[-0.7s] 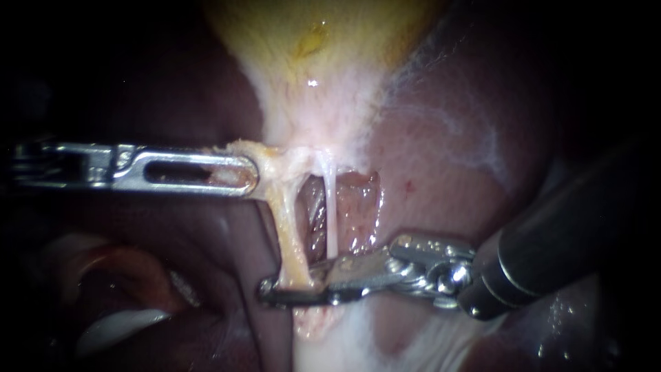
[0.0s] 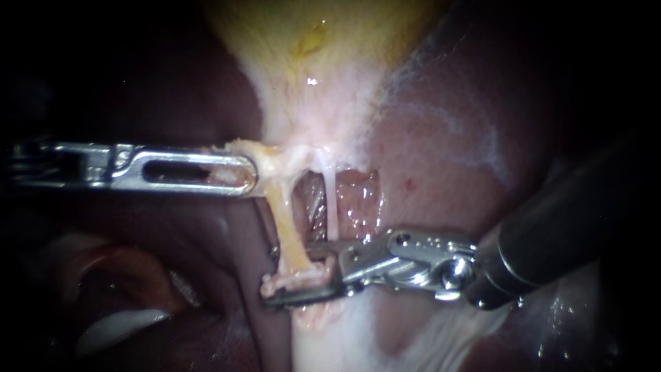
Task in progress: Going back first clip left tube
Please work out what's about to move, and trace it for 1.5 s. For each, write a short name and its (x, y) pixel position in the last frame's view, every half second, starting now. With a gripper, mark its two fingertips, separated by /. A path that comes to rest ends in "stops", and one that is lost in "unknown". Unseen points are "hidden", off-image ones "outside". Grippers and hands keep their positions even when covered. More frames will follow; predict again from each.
right gripper: (273, 250)/(265, 302) (312, 227)/(312, 288) (393, 180)/(395, 247) (405, 181)/(408, 249)

